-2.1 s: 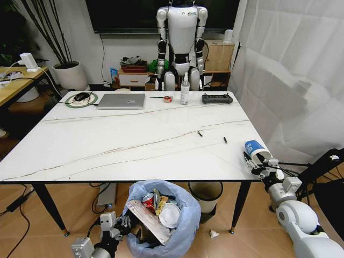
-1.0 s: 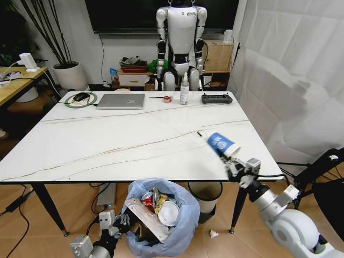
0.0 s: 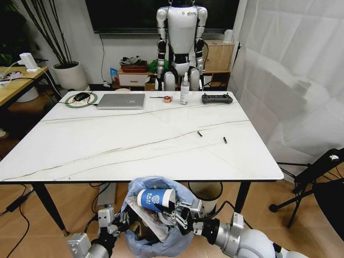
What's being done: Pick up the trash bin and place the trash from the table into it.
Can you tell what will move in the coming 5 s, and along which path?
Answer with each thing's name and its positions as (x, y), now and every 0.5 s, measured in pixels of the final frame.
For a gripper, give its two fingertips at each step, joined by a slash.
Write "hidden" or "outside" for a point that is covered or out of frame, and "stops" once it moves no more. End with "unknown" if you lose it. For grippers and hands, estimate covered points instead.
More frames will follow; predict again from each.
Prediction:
blue and white paper cup: (156, 200) (158, 203) (159, 207) (160, 209) (160, 208) (160, 207) stops
small black battery: (225, 140) (225, 140) (225, 140) hidden (225, 140) (224, 140) (223, 140) (208, 135) (187, 127) hidden hidden
robot's right gripper: (158, 205)/(157, 205) (169, 196)/(162, 208) (182, 182)/(169, 203) (217, 131)/(201, 134) (233, 139)/(218, 140) (232, 143)/(222, 144) (224, 147)/(223, 147) (217, 138)/(217, 138) (175, 145)/(175, 145) (157, 184)/(157, 184) (163, 177)/(158, 183)

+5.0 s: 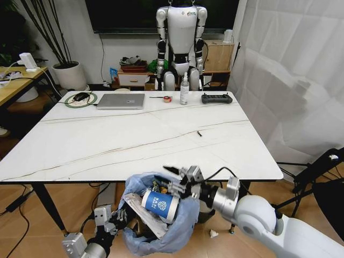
blue and white paper cup: (160, 205) (159, 205) (159, 205) (159, 206) (159, 205) (159, 205) (158, 204) (159, 204) (161, 207) (164, 212) (162, 210)
small black and gold battery: (199, 134) (199, 134) (199, 134) (199, 134) (199, 134) (186, 136) (141, 161) hidden hidden hidden hidden
robot's right gripper: (163, 177)/(158, 183) (201, 128)/(186, 132) (207, 136)/(192, 139) (202, 136)/(193, 138) (202, 137)/(200, 137) (197, 130)/(197, 130) (148, 168)/(147, 168) (151, 175)/(150, 176) (170, 146)/(161, 154) (253, 158)/(233, 160) (269, 168)/(247, 170)

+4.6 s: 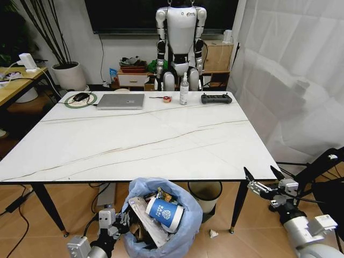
trash bin with blue liner: (162, 219) (159, 215) (156, 213) (158, 215) (157, 218) (153, 222) (152, 223) (153, 223) (152, 222) (150, 220) (148, 222)
blue and white paper cup: (164, 213) (162, 209) (160, 207) (161, 208) (160, 211) (157, 214) (155, 216) (156, 214) (156, 214) (154, 212) (152, 215)
robot's left gripper: (130, 206)/(130, 206) (126, 209)/(126, 209) (127, 200)/(127, 200) (129, 200)/(129, 200) (129, 208)/(130, 208) (124, 210)/(124, 210) (124, 219)/(124, 218) (126, 216)/(126, 216) (126, 216)/(126, 216) (125, 213)/(125, 213) (123, 214)/(123, 214)

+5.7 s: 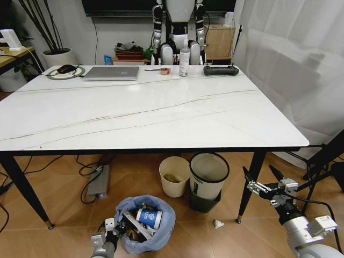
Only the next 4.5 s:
robot's left gripper: (122, 219)/(122, 219) (125, 220)/(125, 220) (124, 220)/(124, 220) (123, 224)/(124, 224) (121, 225)/(125, 224) (112, 227)/(126, 223) (100, 206)/(123, 207) (102, 193)/(127, 196) stops

